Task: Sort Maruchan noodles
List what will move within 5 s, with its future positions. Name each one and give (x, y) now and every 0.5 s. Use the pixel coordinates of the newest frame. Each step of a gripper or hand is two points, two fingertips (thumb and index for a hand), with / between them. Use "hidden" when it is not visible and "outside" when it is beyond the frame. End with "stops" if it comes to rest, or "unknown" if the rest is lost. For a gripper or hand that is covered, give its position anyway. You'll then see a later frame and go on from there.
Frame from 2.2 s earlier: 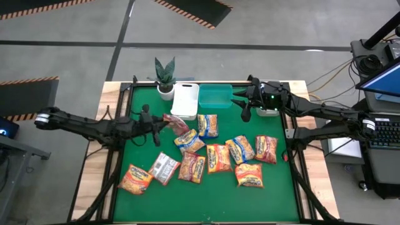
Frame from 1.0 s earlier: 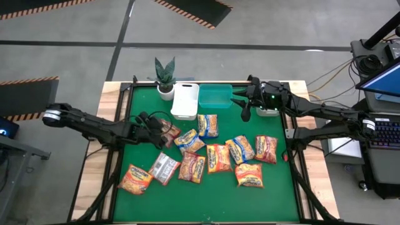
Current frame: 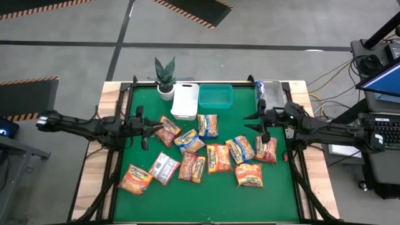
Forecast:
dark red noodle packet: (167, 131) (166, 131) (166, 131) (167, 131) (167, 131) (167, 131) (166, 131) (167, 131) (170, 124) (183, 128) (183, 128)
robot's left gripper: (163, 124)/(163, 125) (160, 123)/(160, 123) (160, 119)/(160, 119) (161, 121)/(161, 121) (161, 126)/(161, 126) (153, 121)/(160, 124) (157, 121)/(162, 124) (160, 123)/(164, 126) (169, 119)/(169, 119) (174, 106)/(174, 106) (182, 125)/(182, 125)
robot's right gripper: (245, 125)/(244, 119) (255, 128)/(254, 123) (255, 123)/(254, 120) (254, 120)/(253, 116) (251, 125)/(250, 122) (251, 130)/(250, 126) (254, 120)/(253, 117) (253, 112)/(252, 108) (246, 112)/(245, 108) (243, 112)/(243, 108) (242, 111)/(243, 107)

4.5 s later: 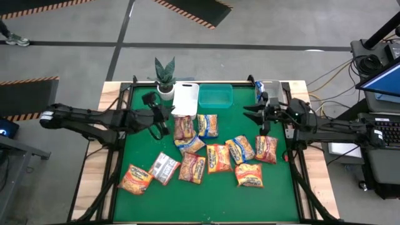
dark red noodle packet: (183, 128) (183, 128) (183, 128) (183, 128) (182, 125) (177, 109) (173, 96) (177, 90) (183, 90) (189, 91) (190, 92)
hand on the left: outside outside outside outside (87, 3)/(91, 7) (110, 11)/(114, 15) (126, 9)/(131, 13) outside outside outside outside
hand on the right: outside outside outside outside outside (116, 1)/(117, 5) (138, 2)/(139, 6) outside outside outside outside
robot's left gripper: (174, 106)/(174, 106) (182, 125)/(182, 125) (189, 130)/(192, 140) (188, 126)/(192, 137) (184, 127)/(184, 127) (171, 107)/(171, 107) (167, 90)/(167, 90) (175, 85)/(175, 85) (185, 86)/(185, 86) (192, 87)/(192, 87) (187, 84)/(191, 86)

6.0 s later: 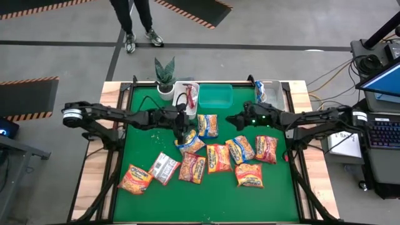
blue noodle packet: (208, 126) (208, 126) (208, 126) (207, 127) (205, 128) (205, 127) (207, 121) (226, 101) (270, 73) (280, 81) (276, 87)
robot's left gripper: (198, 126)/(198, 126) (202, 130)/(202, 130) (201, 133)/(201, 133) (200, 134)/(200, 134) (200, 133)/(200, 133) (200, 132)/(200, 132) (195, 123)/(195, 123) (185, 113)/(185, 113) stops
robot's right gripper: (225, 119)/(226, 118) (220, 120)/(223, 118) (214, 121)/(221, 117) (205, 123)/(212, 119) (202, 126)/(206, 123) (203, 125)/(204, 124) (205, 122)/(206, 121) (220, 98)/(222, 97) (267, 78)/(269, 78) (276, 82)/(278, 83) (270, 88)/(272, 88)

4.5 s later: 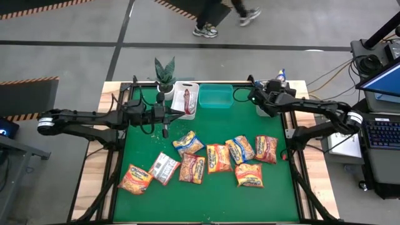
blue noodle packet: (280, 81) (276, 87) (275, 89) (273, 89) (275, 91) (275, 92) (274, 94) stops
robot's right gripper: (276, 82)/(278, 83) (270, 88)/(272, 88) (267, 91)/(269, 91) (263, 90)/(268, 91) (259, 87)/(264, 87) (241, 99)/(245, 98) (229, 124)/(231, 122) (227, 130)/(229, 128) (223, 143)/(225, 136) (216, 148)/(216, 140) (217, 149)/(217, 141)

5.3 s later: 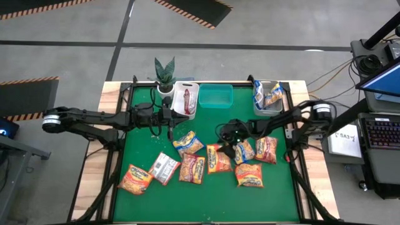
orange noodle packet: (219, 158) (218, 159) (217, 157) (216, 147) (216, 145) (216, 145) (216, 145) (216, 146) (215, 146) (213, 144) (212, 130)
robot's left gripper: (188, 117)/(188, 117) (189, 117)/(189, 117) (189, 116)/(189, 116) (196, 118)/(196, 123) (205, 127)/(205, 134) (208, 142)/(208, 143) (209, 151)/(209, 151) (207, 151)/(207, 151) (207, 150)/(207, 150) (206, 146)/(206, 146) (200, 134)/(200, 134)
robot's right gripper: (216, 151)/(216, 144) (213, 153)/(212, 149) (212, 148)/(212, 148) (213, 136)/(213, 136) (221, 135)/(222, 135) (223, 135)/(226, 132) (219, 138)/(226, 133) (210, 143)/(214, 137) (209, 143)/(211, 141) (209, 141)/(210, 140) (210, 124)/(211, 122)

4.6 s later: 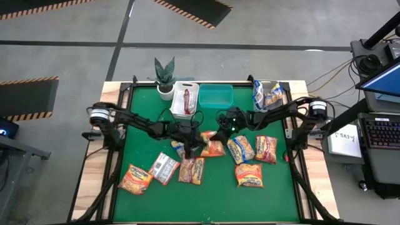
orange noodle packet: (212, 144) (212, 126) (211, 109) (211, 92) (221, 84) (231, 80) (231, 81) (229, 84) (229, 87) stops
robot's left gripper: (206, 144)/(206, 144) (196, 132)/(196, 132) (179, 119)/(179, 119) (176, 117)/(176, 117) (176, 113)/(176, 113) stops
robot's right gripper: (209, 139)/(210, 138) (211, 119)/(212, 117) (215, 103)/(217, 101) (211, 91)/(213, 90) (225, 85)/(227, 85) (231, 84)/(233, 83) (229, 82)/(232, 82) (227, 86)/(230, 85) (227, 88)/(229, 88) (225, 92)/(229, 92) (225, 90)/(233, 88)

